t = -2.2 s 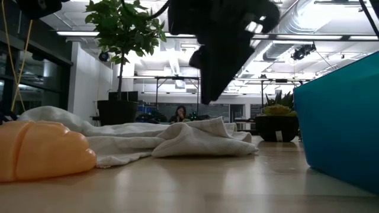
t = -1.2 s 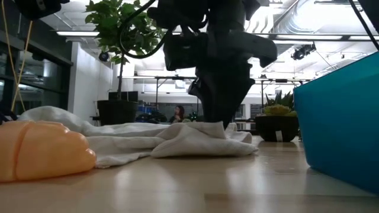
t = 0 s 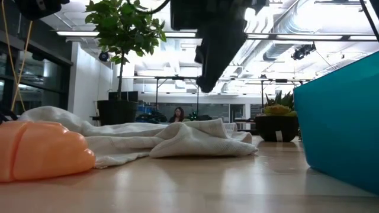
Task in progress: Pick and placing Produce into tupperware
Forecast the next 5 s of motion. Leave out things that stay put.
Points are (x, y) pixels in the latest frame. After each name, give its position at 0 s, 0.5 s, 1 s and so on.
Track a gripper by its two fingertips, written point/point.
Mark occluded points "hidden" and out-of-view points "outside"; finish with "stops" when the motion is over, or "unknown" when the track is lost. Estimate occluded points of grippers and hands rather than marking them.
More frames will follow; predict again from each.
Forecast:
dark toy berry: (205, 83) (214, 46) (230, 21) (255, 14) (285, 8) (305, 2) (323, 12) (350, 16) (361, 13) (368, 10) (375, 6)
robot's right gripper: (209, 88)/(207, 91) (210, 43)/(210, 49) (223, 18)/(224, 23) (251, 19)/(252, 23) (283, 14)/(283, 18) outside/(306, 3) (326, 13)/(327, 17) (353, 16)/(353, 23) (373, 8)/(372, 17) outside/(372, 6) outside

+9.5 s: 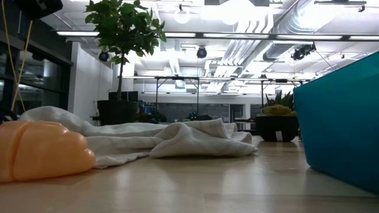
robot's right gripper: outside outside outside outside outside (322, 37)/(327, 46) (289, 52)/(295, 59) (262, 66)/(267, 70) (238, 80)/(243, 83) (224, 86)/(228, 89) (225, 91)/(228, 93)

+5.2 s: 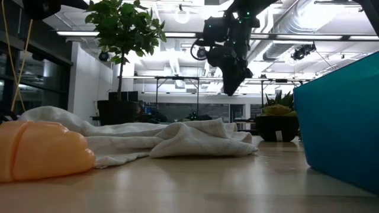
robot's left gripper: outside outside outside outside outside outside outside outside (71, 2)/outside (69, 5)/outside (68, 6)/outside
robot's right gripper: (226, 93)/(229, 95) (226, 94)/(228, 96) (224, 94)/(227, 96) (226, 94)/(227, 96) (227, 103)/(231, 104) (217, 107)/(222, 109) (213, 106)/(224, 110) (212, 116)/(224, 119) (212, 120)/(224, 123) (212, 127)/(224, 129) (212, 128)/(225, 131)

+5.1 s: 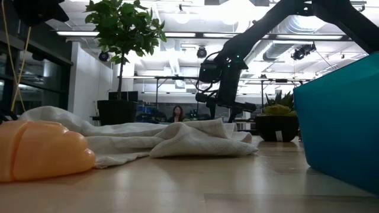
red toy strawberry: hidden hidden hidden hidden hidden (219, 110) (219, 100) (217, 88) (215, 74) (213, 70) (213, 70)
robot's right gripper: (213, 128)/(225, 131) (213, 131)/(223, 134) (210, 131)/(219, 134) (211, 131)/(220, 134) (210, 125)/(219, 127) (214, 111)/(223, 113) (214, 100)/(223, 102) (213, 88)/(222, 90) (211, 74)/(220, 77) (210, 70)/(218, 73) (210, 70)/(218, 73)

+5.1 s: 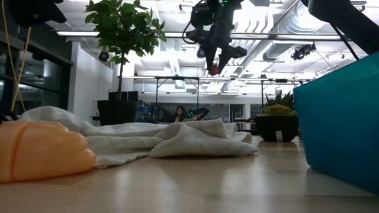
red toy strawberry: (213, 70) (213, 70) (213, 70) (213, 70) (213, 70) (213, 70) (209, 64) (206, 58) (203, 49) (204, 38) (211, 21)
robot's left gripper: (65, 8)/outside (65, 8)/outside (65, 8)/outside (65, 8)/outside (65, 8)/outside (65, 8)/outside (65, 8)/outside (65, 8)/outside (61, 8)/outside (60, 8)/outside (56, 7)/outside
robot's right gripper: (210, 70)/(218, 73) (210, 70)/(218, 73) (210, 69)/(218, 73) (210, 69)/(218, 73) (210, 69)/(218, 73) (210, 69)/(218, 73) (208, 66)/(216, 69) (204, 58)/(212, 63) (201, 49)/(210, 54) (202, 37)/(213, 44) (208, 20)/(222, 28)

